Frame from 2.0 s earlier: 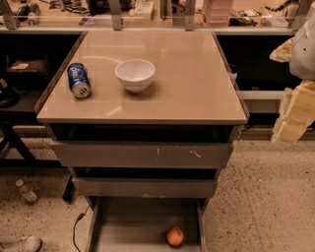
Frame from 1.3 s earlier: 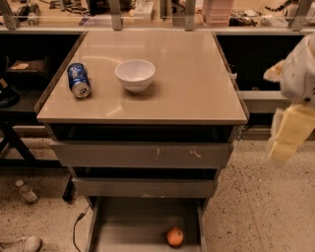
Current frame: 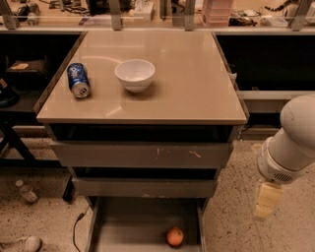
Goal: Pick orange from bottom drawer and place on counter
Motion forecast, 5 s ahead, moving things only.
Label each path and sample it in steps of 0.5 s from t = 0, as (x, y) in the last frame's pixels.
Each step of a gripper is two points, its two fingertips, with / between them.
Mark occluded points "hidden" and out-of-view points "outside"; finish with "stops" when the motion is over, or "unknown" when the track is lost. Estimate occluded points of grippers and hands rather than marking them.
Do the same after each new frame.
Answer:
robot gripper: (252, 147)/(258, 220) (246, 164)/(250, 230) (237, 183)/(243, 240) (235, 188)/(240, 243) (227, 202)/(229, 250) (217, 210)/(221, 250) (213, 214)/(218, 250) (201, 212)/(203, 250) (192, 210)/(192, 250) (188, 210)/(187, 250) (183, 213)/(183, 250)

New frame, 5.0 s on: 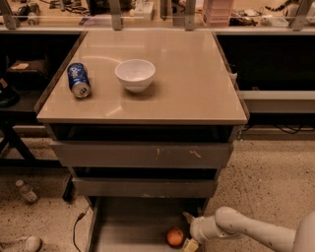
orange: (175, 237) (175, 237) (175, 237) (175, 236) (175, 235) (175, 235) (176, 235) (180, 231) (184, 228) (183, 227) (182, 224)
robot gripper: (183, 213)/(183, 250) (180, 213)/(178, 250) (178, 213)/(174, 250) (177, 215)/(173, 250) (174, 222)/(169, 244) (174, 222)/(169, 244) (175, 222)/(169, 244) (178, 219)/(172, 240) (181, 216)/(175, 237) (180, 215)/(175, 237) (178, 211)/(174, 235)

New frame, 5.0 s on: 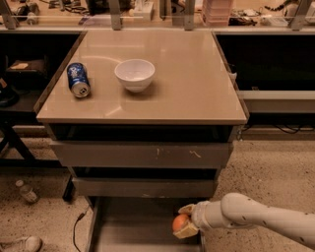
orange: (182, 224) (181, 218) (182, 216) (182, 207) (183, 196) (184, 185) (184, 162) (183, 160) (183, 145) (185, 114) (185, 88)
robot gripper: (178, 211)/(174, 235) (178, 204)/(173, 230) (178, 202)/(174, 229) (177, 192)/(173, 223) (177, 180)/(173, 213) (177, 168)/(173, 202) (177, 145)/(173, 181) (176, 143)/(172, 179) (175, 127)/(171, 163) (178, 93)/(173, 133) (178, 66)/(174, 107)

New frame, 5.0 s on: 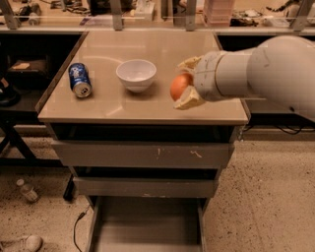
orange: (185, 88) (183, 76) (183, 73) (187, 78) (190, 84) (188, 86) (188, 86) (188, 85) (188, 82) (185, 80) (183, 80)
robot gripper: (178, 66)/(174, 107) (175, 56)/(173, 94) (175, 54)/(173, 90) (179, 60)/(178, 94) (182, 66)/(180, 99) (179, 68)/(179, 101) (179, 68)/(179, 102) (179, 67)/(179, 101) (180, 64)/(179, 97) (182, 48)/(183, 111) (182, 48)/(183, 111)

